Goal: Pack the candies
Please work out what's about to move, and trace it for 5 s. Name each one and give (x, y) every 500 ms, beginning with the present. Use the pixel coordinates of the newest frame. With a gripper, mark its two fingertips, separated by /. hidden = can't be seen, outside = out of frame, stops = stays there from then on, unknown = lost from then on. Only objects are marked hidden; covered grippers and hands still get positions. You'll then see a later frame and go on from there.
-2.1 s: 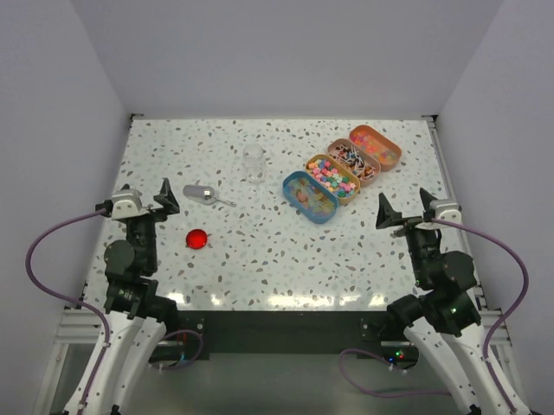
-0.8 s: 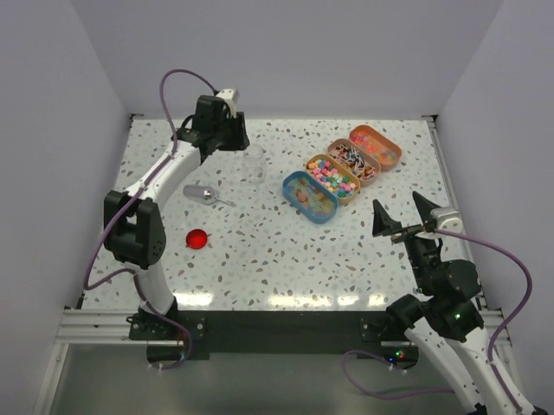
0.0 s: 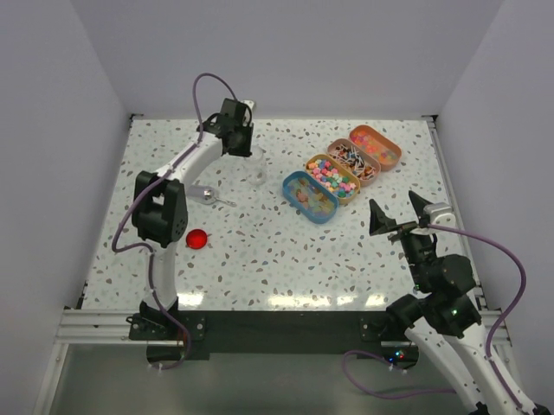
clear plastic jar: (255, 166) (257, 182) (263, 195) (268, 207) (272, 216) stops
metal scoop: (205, 195) (205, 195) (205, 195) (205, 195) (205, 195) (205, 195) (205, 195) (206, 190) (208, 169) (212, 149) (239, 146)
robot's left gripper: (245, 153)/(250, 154) (248, 166)/(250, 167) (265, 192)/(267, 193) (261, 195)/(273, 200) (214, 174)/(240, 174) (193, 197)/(213, 190) (212, 206)/(224, 200) (215, 204)/(223, 198) (216, 202)/(217, 202) (219, 167)/(221, 166) (244, 167)/(245, 167)
robot's right gripper: (371, 198)/(407, 189) (372, 198)/(408, 190) (371, 199)/(408, 190) (371, 199)/(407, 190) (370, 199)/(407, 190) (369, 200)/(405, 190) (371, 201)/(407, 191) (371, 201)/(408, 191) (369, 202)/(406, 191) (318, 190)/(345, 171) (266, 178)/(280, 170)

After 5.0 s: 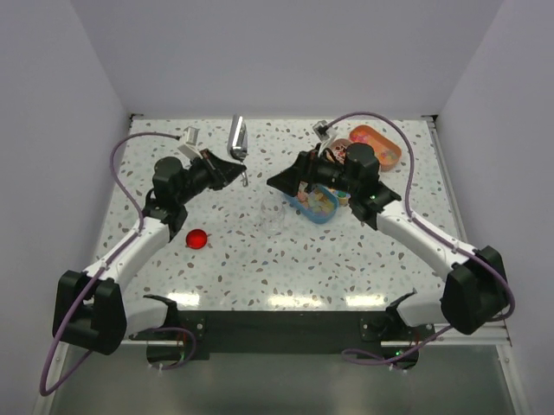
metal scoop: (239, 146) (245, 151) (247, 153) (249, 155) (259, 161) (273, 169) (274, 184) (274, 186) (274, 189) (272, 192) (270, 195)
robot's left gripper: (243, 167)/(244, 166) (252, 173)/(253, 173) (254, 174)/(255, 174) (256, 177)/(256, 177) (252, 180)/(258, 181) (229, 139)/(240, 139) (251, 171)/(258, 171) (253, 173)/(260, 173) (253, 172)/(260, 173) (262, 180)/(266, 180) (264, 186)/(265, 186)
robot's right gripper: (268, 180)/(283, 172) (250, 153)/(253, 150) (250, 154)/(253, 151) (250, 156)/(251, 155) (255, 168)/(255, 168) (270, 197)/(270, 197) (278, 199)/(278, 199) (278, 201)/(278, 201) (279, 204)/(279, 204) (277, 206)/(277, 206) (277, 210)/(278, 207)

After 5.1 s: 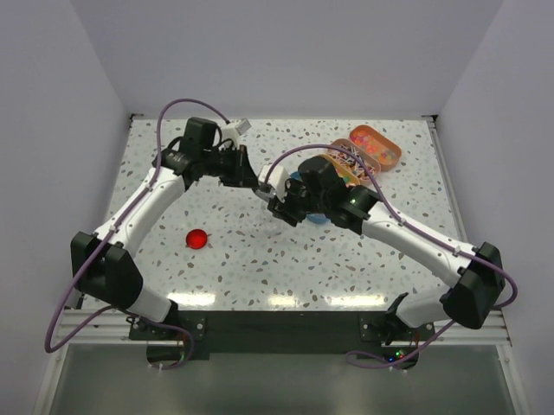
metal scoop: (269, 196) (267, 196) (269, 195) (271, 194) (272, 195) (281, 196) (302, 196) (323, 196) (327, 200) stops
robot's left gripper: (260, 185)/(261, 185) (247, 187)/(248, 186) (249, 184)/(249, 184) (250, 185)/(250, 185) (252, 190)/(253, 190) (251, 183)/(254, 181) (239, 146)/(254, 144) (275, 164)/(286, 167) (287, 173)/(296, 177) (287, 177)/(292, 180) (289, 179)/(291, 180)
robot's right gripper: (274, 214)/(278, 200) (294, 205)/(306, 183) (288, 208)/(296, 190) (287, 203)/(289, 198) (289, 201)/(290, 199) (294, 199)/(295, 196) (319, 184)/(320, 182) (339, 200)/(341, 198) (335, 198)/(337, 197) (340, 200)/(341, 198) (342, 203)/(343, 201)

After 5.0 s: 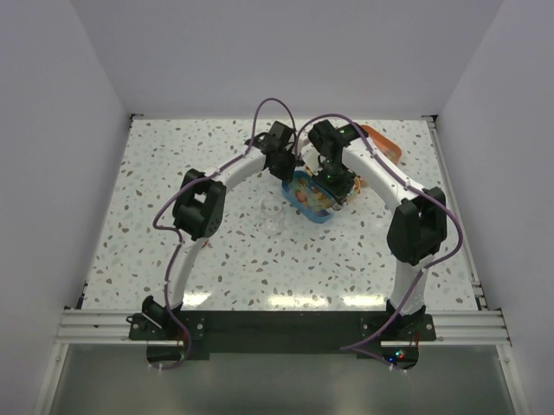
metal scoop: (331, 201) (330, 200) (330, 200) (332, 201) (330, 201) (323, 199) (312, 195) (304, 191) (301, 189) stops
robot's right gripper: (342, 202)/(343, 201) (336, 200)/(338, 198) (340, 199)/(341, 197) (342, 202)/(344, 200) (340, 203)/(341, 202) (336, 206)/(337, 205) (324, 203)/(325, 202) (317, 203)/(318, 202) stops

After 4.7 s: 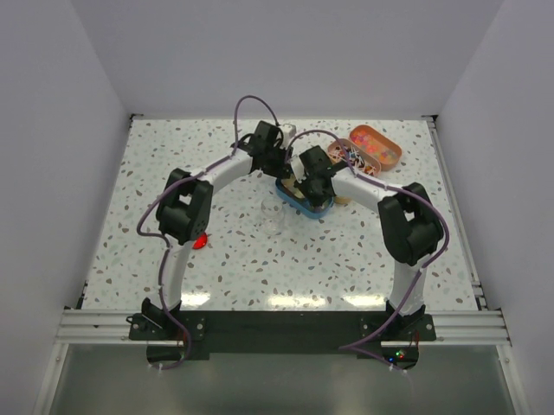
metal scoop: (299, 188) (299, 186) (302, 184) (312, 180) (306, 189) (296, 195) (286, 200) (280, 201) (276, 206) hidden hidden
robot's left gripper: (283, 174)/(290, 176) (276, 159)/(290, 160) (236, 139)/(262, 140) (199, 147)/(230, 152) (185, 153)/(218, 158) (177, 152)/(210, 155) stops
robot's right gripper: (312, 204)/(314, 202) (315, 203)/(316, 202) (317, 198)/(318, 197) (330, 197)/(332, 196) (329, 208)/(331, 206) (317, 216)/(318, 214) (319, 218)/(319, 215) (321, 214)/(321, 212) (318, 213)/(319, 210) (318, 209)/(318, 207) (319, 208)/(319, 205)

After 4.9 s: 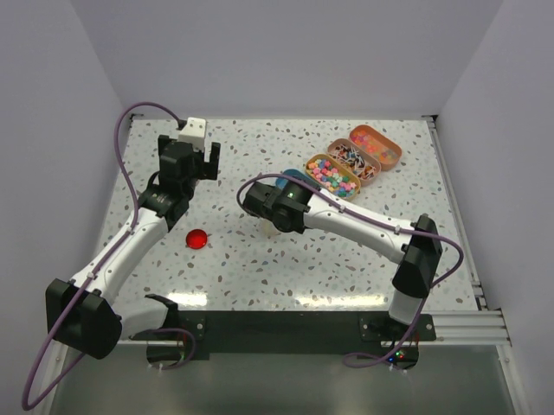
metal scoop: hidden hidden (320, 177) (315, 188) (315, 198) (315, 198) (313, 194) (312, 191) (308, 194) (303, 195) (300, 191)
robot's left gripper: (176, 153)/(210, 158) (176, 153)/(210, 158) (201, 153)/(230, 161) (254, 153)/(268, 158) (279, 176)/(286, 179) (281, 179)/(287, 182) (283, 180)/(285, 181) stops
robot's right gripper: (319, 208)/(319, 206) (319, 209)/(319, 206) (342, 187)/(344, 185) (330, 201)/(331, 199) (335, 210)/(337, 208) (335, 212)/(336, 210) (330, 205)/(331, 203) (326, 203)/(328, 201) (326, 205)/(328, 204) (322, 209)/(323, 207) (316, 205)/(317, 204)

